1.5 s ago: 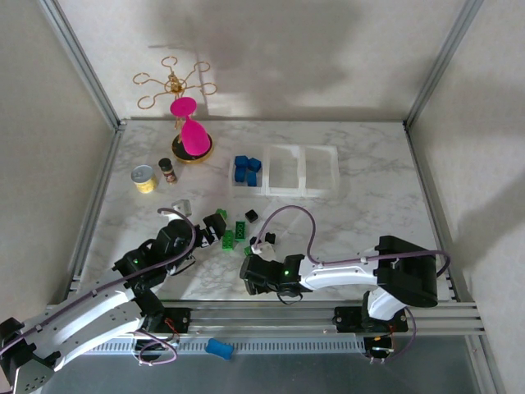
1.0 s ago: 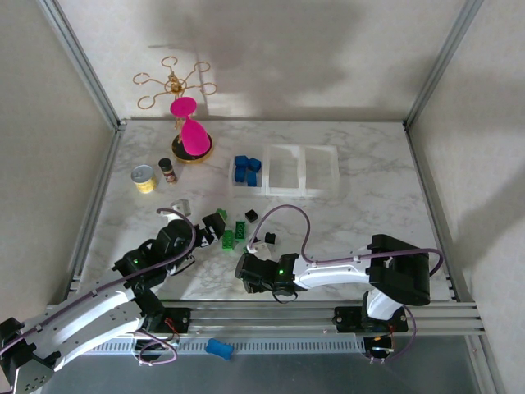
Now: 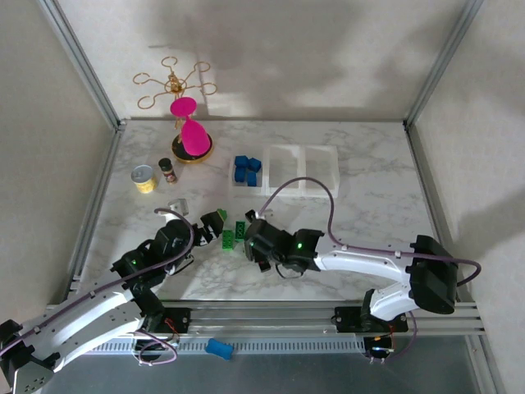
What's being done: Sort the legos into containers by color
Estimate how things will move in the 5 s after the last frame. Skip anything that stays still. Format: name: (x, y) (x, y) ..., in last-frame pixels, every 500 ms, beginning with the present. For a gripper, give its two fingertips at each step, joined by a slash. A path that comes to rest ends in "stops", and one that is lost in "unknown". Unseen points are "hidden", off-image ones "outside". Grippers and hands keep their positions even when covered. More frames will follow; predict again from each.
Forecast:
robot's left gripper: (191, 223)/(216, 214) (189, 217)/(214, 207) (186, 213)/(212, 203) (187, 211)/(213, 200) (203, 224)/(228, 218) (212, 239)/(231, 236) (216, 247)/(231, 246) (219, 246)/(228, 246) (232, 221)/(241, 221) (273, 183)/(282, 184) (286, 171)/(295, 172)
robot's right gripper: (250, 246)/(262, 244) (247, 186)/(258, 184) (244, 171)/(255, 169) (241, 170)/(258, 166) (249, 198)/(271, 192) (255, 233)/(280, 227) (254, 233)/(280, 228) (254, 233)/(280, 228) (270, 214)/(295, 216) (311, 188)/(335, 199) (319, 185)/(342, 197)

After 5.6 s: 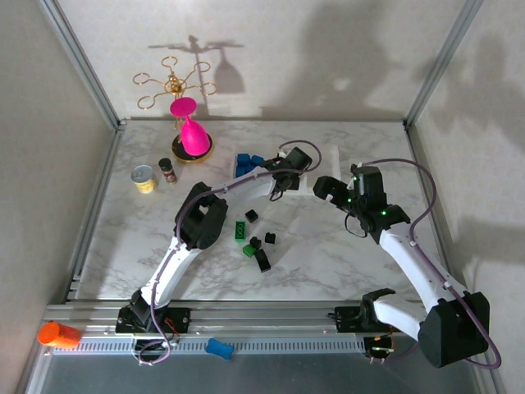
robot's left gripper: (280, 178)/(289, 179) (277, 176)/(289, 177) (259, 169)/(272, 169) (224, 202)/(241, 202) (215, 208)/(235, 208) (215, 215)/(228, 215) (217, 215)/(225, 216) (230, 195)/(239, 195) (266, 168)/(274, 168) (283, 155)/(291, 155) (279, 165)/(288, 166)
robot's right gripper: (319, 185)/(343, 197) (319, 185)/(343, 197) (311, 190)/(335, 197) (283, 215)/(305, 217) (277, 217)/(300, 219) (277, 218)/(300, 220) (278, 217)/(302, 219) (287, 207)/(312, 212) (307, 195)/(330, 204) (313, 189)/(336, 200) (316, 187)/(338, 198)

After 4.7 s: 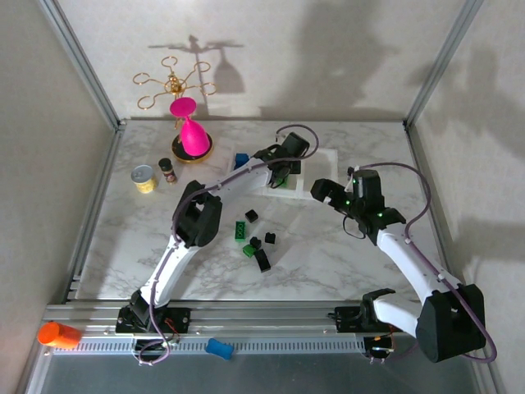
robot's left gripper: (283, 161)/(292, 161) (277, 162)/(289, 163) (265, 156)/(279, 156) (230, 211)/(246, 210) (232, 228)/(248, 228) (233, 231)/(244, 230) (234, 228)/(242, 228) (248, 192)/(257, 192) (281, 163)/(290, 163) (281, 163)/(289, 163) (277, 162)/(289, 163)
robot's right gripper: (316, 188)/(338, 199) (316, 187)/(337, 198) (313, 190)/(336, 198) (292, 219)/(314, 221) (284, 227)/(306, 227) (284, 226)/(306, 227) (285, 225)/(308, 226) (300, 205)/(323, 211) (310, 197)/(333, 205) (313, 194)/(335, 203) (313, 194)/(337, 203)

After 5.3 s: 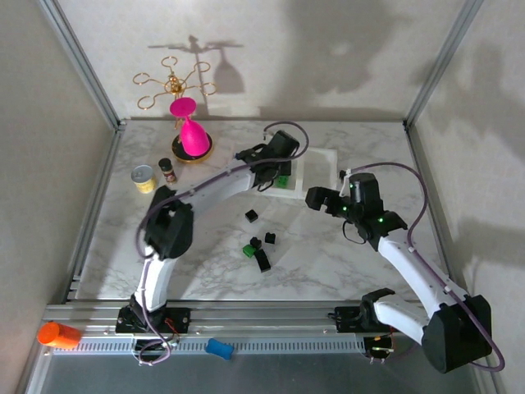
robot's left gripper: (272, 161)/(284, 161) (238, 204)/(251, 205) (237, 238)/(252, 239) (239, 247)/(254, 249) (243, 248)/(257, 249) (243, 247)/(254, 248) (238, 244)/(250, 245) (237, 245)/(251, 246) (239, 247)/(248, 248) (247, 216)/(257, 216) (272, 168)/(281, 167)
robot's right gripper: (310, 195)/(334, 201) (283, 222)/(307, 221) (277, 231)/(301, 230) (278, 230)/(302, 230) (278, 230)/(302, 230) (278, 231)/(302, 231) (278, 231)/(302, 231) (279, 228)/(303, 229) (281, 226)/(305, 227) (288, 218)/(312, 222) (304, 202)/(329, 210)

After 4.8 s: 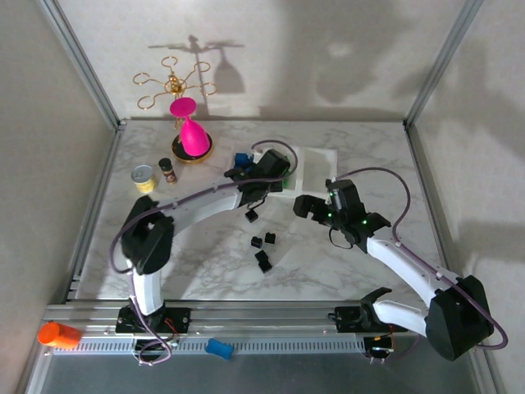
robot's left gripper: (264, 176)/(274, 176) (277, 162)/(289, 162) (259, 158)/(273, 157) (217, 193)/(233, 190) (209, 204)/(224, 200) (209, 205)/(224, 201) (211, 206)/(226, 202) (235, 202)/(254, 199) (253, 200)/(281, 198) (257, 196)/(286, 195) (246, 192)/(276, 190)
robot's right gripper: (298, 204)/(323, 212) (304, 202)/(329, 210) (286, 216)/(312, 215) (264, 240)/(287, 233) (262, 234)/(281, 233) (267, 236)/(278, 236) (275, 229)/(283, 229) (311, 183)/(319, 185) (314, 171)/(322, 172) (311, 168)/(323, 170) (303, 167)/(318, 169)

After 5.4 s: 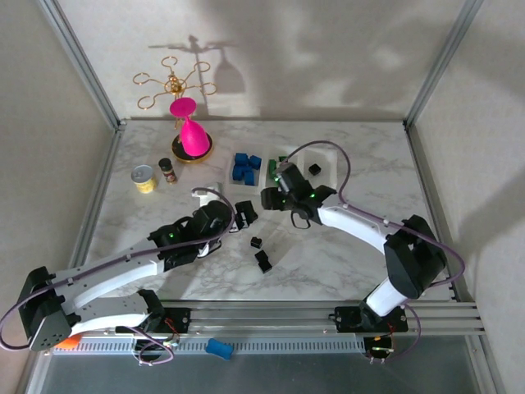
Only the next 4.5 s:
small black lego brick: (251, 216) (251, 216) (251, 216) hidden hidden hidden hidden hidden (309, 176) (309, 176)
robot's left gripper: (218, 209)/(246, 204) (199, 218)/(227, 209) (196, 218)/(224, 208) (195, 219)/(223, 208) (201, 213)/(229, 203) (230, 203)/(258, 196) (238, 197)/(266, 191) (228, 196)/(256, 190) (203, 217)/(230, 208) (196, 220)/(224, 210)
robot's right gripper: (267, 197)/(284, 196) (245, 218)/(262, 213) (244, 217)/(257, 212) (247, 216)/(254, 213) (264, 197)/(272, 196) (314, 173)/(321, 175) (310, 171)/(322, 173) (288, 177)/(306, 177) (255, 238)/(272, 229) (252, 249)/(265, 240)

